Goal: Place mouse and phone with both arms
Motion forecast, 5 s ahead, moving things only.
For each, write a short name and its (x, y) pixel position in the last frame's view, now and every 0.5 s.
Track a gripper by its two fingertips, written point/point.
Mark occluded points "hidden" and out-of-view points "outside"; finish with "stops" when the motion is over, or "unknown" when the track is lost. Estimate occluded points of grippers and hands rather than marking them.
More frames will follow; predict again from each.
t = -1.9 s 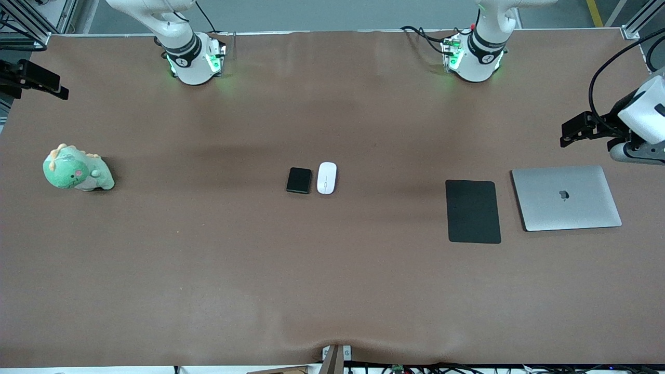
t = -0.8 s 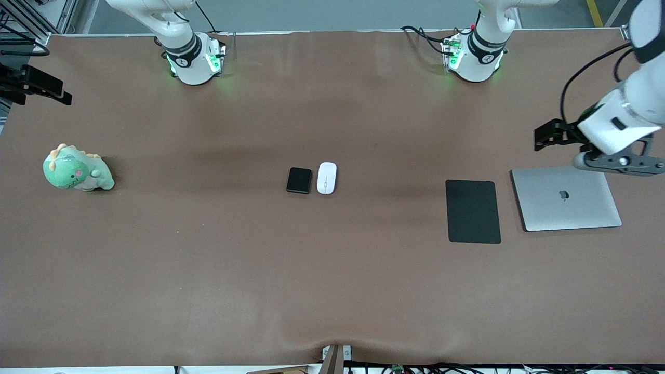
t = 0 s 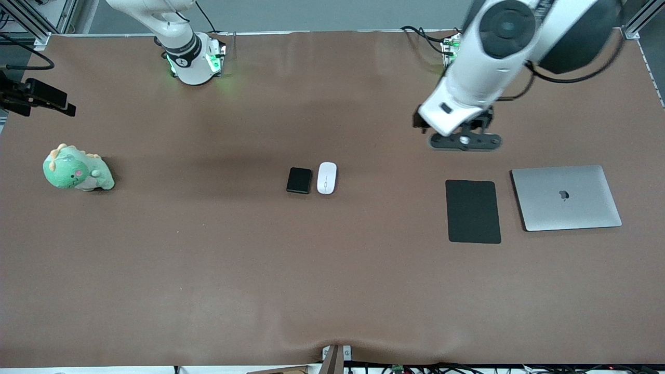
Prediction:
robot's left gripper: (422, 130)/(461, 130) (372, 129)/(407, 127) (332, 152)/(364, 149) (313, 164)/(342, 165) (310, 171)/(338, 175) (316, 173)/(342, 176) (318, 173)/(343, 176) (316, 173)/(341, 176) (316, 173)/(341, 176) (321, 175)/(337, 176) (318, 180)/(336, 180)
robot's right gripper: (32, 113)/(74, 113) (40, 117)/(80, 116) (45, 119)/(86, 118) (57, 128)/(97, 126) (66, 134)/(105, 132) (80, 145)/(118, 143) (102, 157)/(139, 154) (120, 167)/(153, 166) (145, 178)/(177, 177) stops

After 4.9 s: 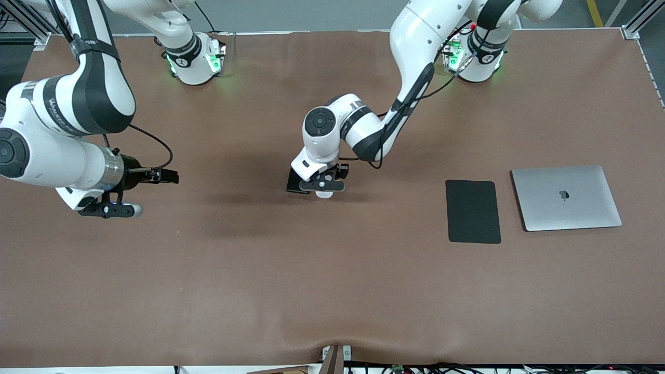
white computer mouse: (325, 182) (370, 191) hidden hidden hidden hidden hidden hidden hidden (476, 213) (476, 213)
robot's left gripper: (316, 179)/(334, 179) (343, 181)/(363, 178) (412, 199)/(432, 193) (470, 202)/(491, 200) (482, 206)/(502, 205) (475, 204)/(494, 205) (469, 208)/(487, 210) (465, 210)/(489, 212) (475, 208)/(504, 210) (515, 194)/(549, 194) (544, 165)/(585, 165)
robot's right gripper: (145, 179)/(177, 179) (163, 184)/(194, 185) (192, 188)/(221, 191) (218, 191)/(247, 196) (241, 192)/(268, 197) (261, 187)/(287, 193) (279, 177)/(305, 182) (280, 177)/(305, 182) (285, 177)/(310, 182) (289, 179)/(309, 183) (284, 184)/(304, 190)

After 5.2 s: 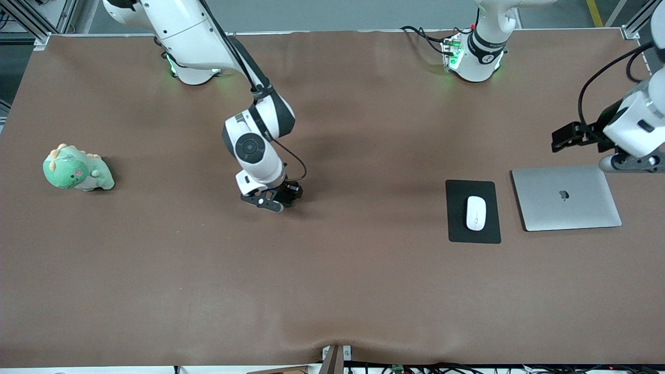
small black phone: (287, 192) (263, 197) (235, 196) (207, 194) (176, 191) (163, 189) stops
robot's left gripper: (554, 149)/(597, 149) (564, 114)/(611, 115) (560, 118)/(605, 120) (560, 130)/(605, 133) (560, 123)/(606, 126) stops
robot's right gripper: (275, 189)/(295, 195) (252, 192)/(272, 200) (226, 195)/(247, 202) (198, 190)/(218, 197) (164, 189)/(185, 192) (152, 189)/(173, 190) (155, 187)/(175, 188) (150, 189)/(175, 190) (140, 177)/(167, 177) (121, 168)/(151, 167) (113, 162)/(145, 159)

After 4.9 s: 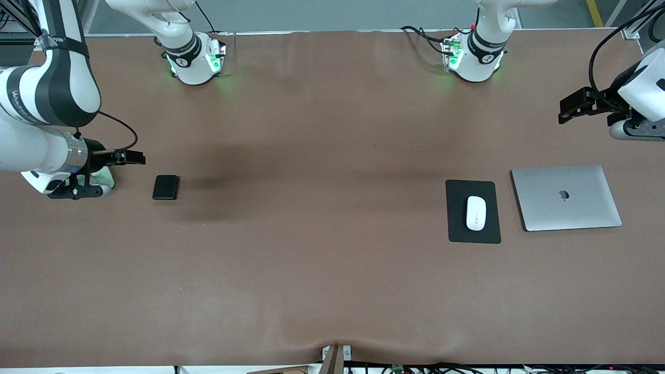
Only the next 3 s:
robot's right gripper: (112, 162)/(143, 160) (103, 157)/(136, 154) (79, 155)/(116, 152) (62, 149)/(101, 146) (53, 144)/(93, 140) (36, 125)/(78, 120) (22, 104)/(65, 100)

